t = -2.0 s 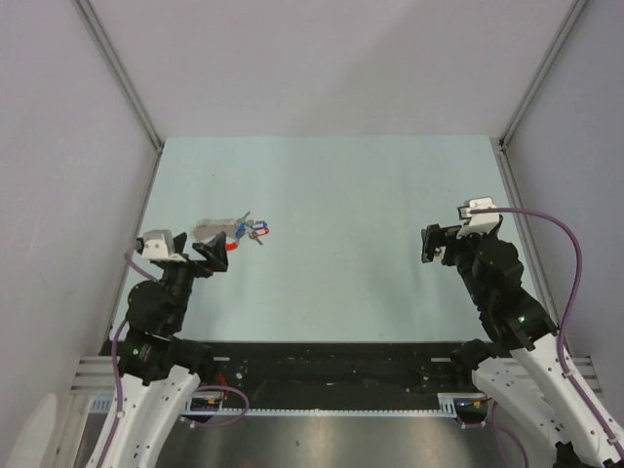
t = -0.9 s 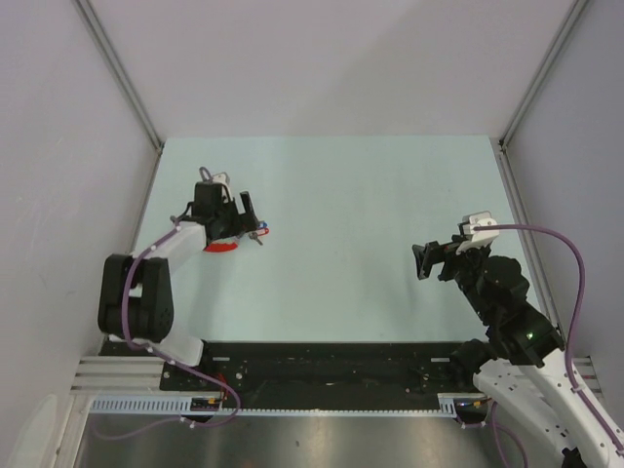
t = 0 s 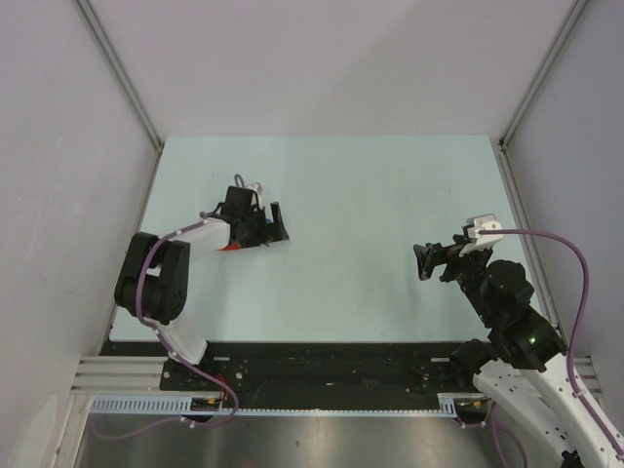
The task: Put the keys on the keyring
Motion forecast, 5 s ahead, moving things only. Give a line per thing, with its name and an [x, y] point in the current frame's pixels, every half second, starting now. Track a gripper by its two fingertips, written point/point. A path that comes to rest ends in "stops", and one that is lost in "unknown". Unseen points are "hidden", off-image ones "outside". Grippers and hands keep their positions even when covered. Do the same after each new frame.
metal keyring holder with red handle: [227, 233] [227, 233] [227, 233] [267, 254] [314, 273] [323, 276] stops
robot's left gripper: [260, 243]/[287, 237] [238, 231]/[267, 225] [232, 240]/[262, 236] [270, 247]/[298, 245] [350, 265]/[377, 263] [277, 217]/[307, 215] [221, 232]/[255, 236] [208, 236]/[245, 240] stops
robot's right gripper: [415, 245]/[452, 235] [414, 247]/[451, 236] [415, 247]/[452, 236] [416, 247]/[452, 236] [414, 248]/[451, 237] [373, 265]/[401, 247] [329, 284]/[350, 266] [319, 269]/[324, 263] [316, 271]/[318, 267] [317, 268]/[318, 266] [318, 266]/[318, 266]

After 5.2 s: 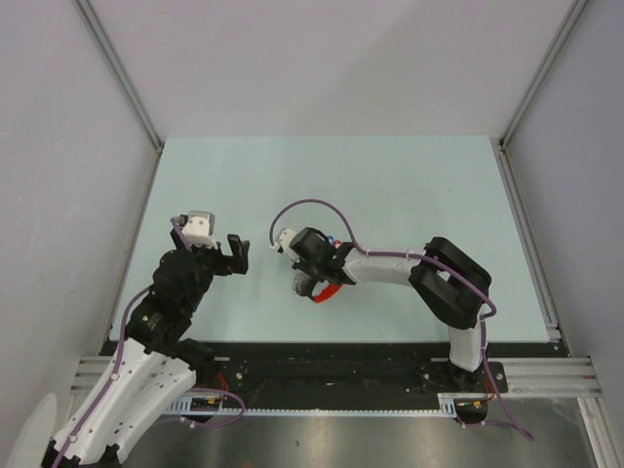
metal keyring holder with red handle: [322, 275] [298, 257] [321, 261] [327, 270] [318, 274] [314, 275] [315, 274] [313, 274] [317, 276] [322, 277] [322, 281]
robot's left gripper: [211, 237]/[247, 241] [229, 230]/[262, 244] [266, 213]/[290, 243] [298, 228]/[309, 253] [310, 247]/[312, 251] [313, 257]/[314, 260] [314, 258]/[316, 262] [314, 254]/[318, 263] [318, 260]/[319, 265] stops
robot's right gripper: [318, 265]/[318, 265] [314, 244]/[314, 244] [327, 245]/[327, 245] [321, 256]/[321, 256] [320, 257]/[320, 257] [321, 257]/[321, 257] [321, 257]/[321, 257] [320, 259]/[320, 259] stops

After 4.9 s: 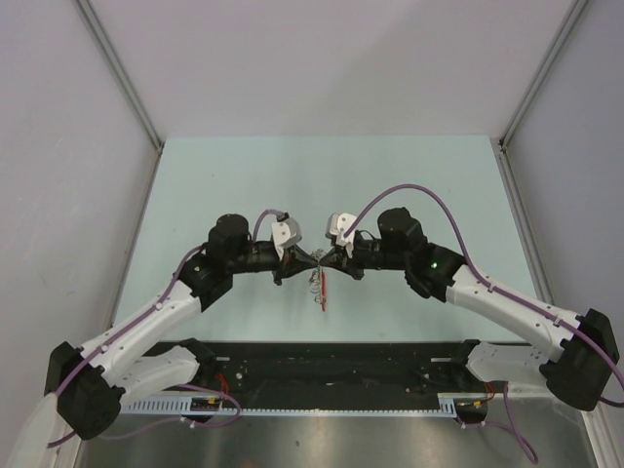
metal keyring holder with red handle: [319, 281] [325, 282] [323, 285] [320, 286] [317, 287] [313, 286] [307, 280] [303, 275] [303, 275] [301, 274] [295, 268]
key with black tag: hidden hidden hidden hidden hidden [430, 249] [430, 249] [430, 249] [430, 249] hidden [348, 272]
robot's left gripper: [318, 263]/[318, 263] [320, 268]/[320, 269] [320, 271]/[320, 272] [318, 273]/[318, 273] [313, 270]/[313, 270] [309, 272]/[309, 272] [297, 263]/[297, 263] [293, 261]/[293, 261] [293, 262]/[293, 262] [290, 261]/[290, 261] [282, 253]/[282, 253]
robot's right gripper: [320, 262]/[320, 262] [320, 266]/[320, 266] [319, 269]/[319, 269] [322, 266]/[328, 246] [350, 239]/[376, 217] [398, 234]/[430, 235] [444, 241]/[455, 248] [441, 246]/[445, 249] [441, 245]/[441, 246] [376, 232]/[376, 232] [351, 267]/[351, 267]

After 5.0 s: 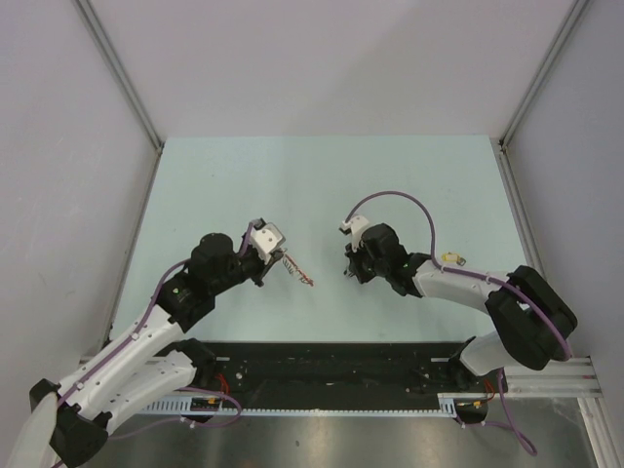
robot's right gripper: [351, 267]/[351, 267] [363, 283]/[369, 280] [363, 283]/[370, 280] [360, 286]/[367, 284] [355, 280]/[361, 279] [360, 279]/[360, 279] [352, 260]/[352, 260] [340, 256]/[340, 256] [337, 267]/[337, 267] [350, 275]/[354, 273] [345, 284]/[351, 279]

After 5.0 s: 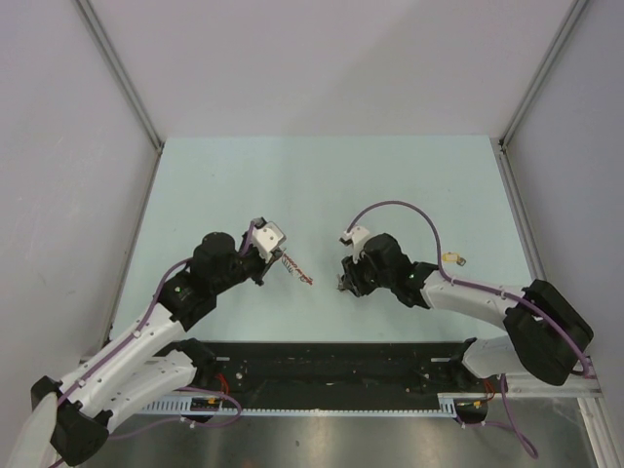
metal keyring holder with red handle: [294, 267] [294, 267] [294, 267] [295, 268] [298, 270] [303, 272] [313, 276] [315, 279] [314, 282] [312, 286] [312, 288]
key with black tag: [342, 283] [342, 283] [342, 283] [341, 281] [340, 277] [344, 273] [347, 271] [339, 270] hidden hidden hidden
robot's left gripper: [281, 253]/[281, 253] [281, 252]/[281, 252] [281, 252]/[281, 252] [281, 252]/[281, 252] [281, 253]/[281, 253] [293, 261]/[293, 261] [313, 259]/[313, 259] [312, 264]/[312, 264] [312, 266]/[312, 266] [312, 269]/[312, 269] [312, 272]/[312, 272]
robot's right gripper: [345, 284]/[351, 279] [341, 291]/[345, 286] [339, 289]/[342, 284] [338, 286]/[339, 284] [338, 283]/[338, 283] [345, 268]/[345, 268] [351, 264]/[351, 264] [338, 271]/[338, 271] [327, 272]/[327, 272] stops

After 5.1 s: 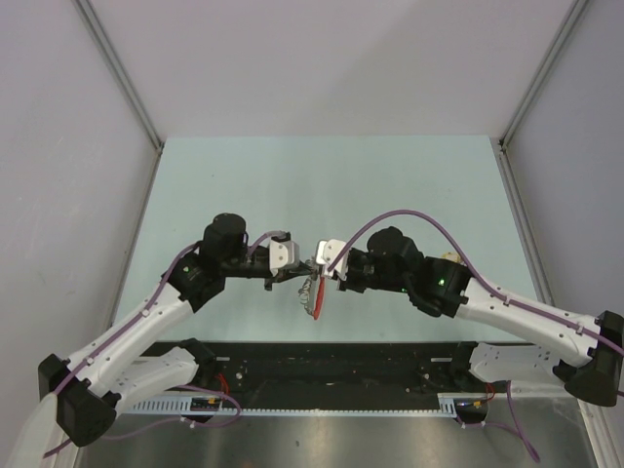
metal keyring holder with red handle: [312, 289] [313, 290] [314, 291] [315, 293] [316, 296] [321, 296] [325, 295] stops
robot's left gripper: [313, 272]/[313, 272] [313, 272]/[313, 272] [313, 273]/[313, 273] [314, 275]/[314, 275] [317, 278]/[317, 278] [319, 279]/[319, 279] [324, 277]/[324, 277] stops
robot's right gripper: [325, 270]/[325, 270] [324, 271]/[324, 271] [324, 271]/[324, 271] [323, 274]/[323, 274] [323, 275]/[323, 275] [324, 276]/[324, 272] [335, 266]/[337, 259] [338, 276]/[340, 266] [333, 278]/[334, 269] [332, 274]/[332, 274] [333, 275]/[333, 275]

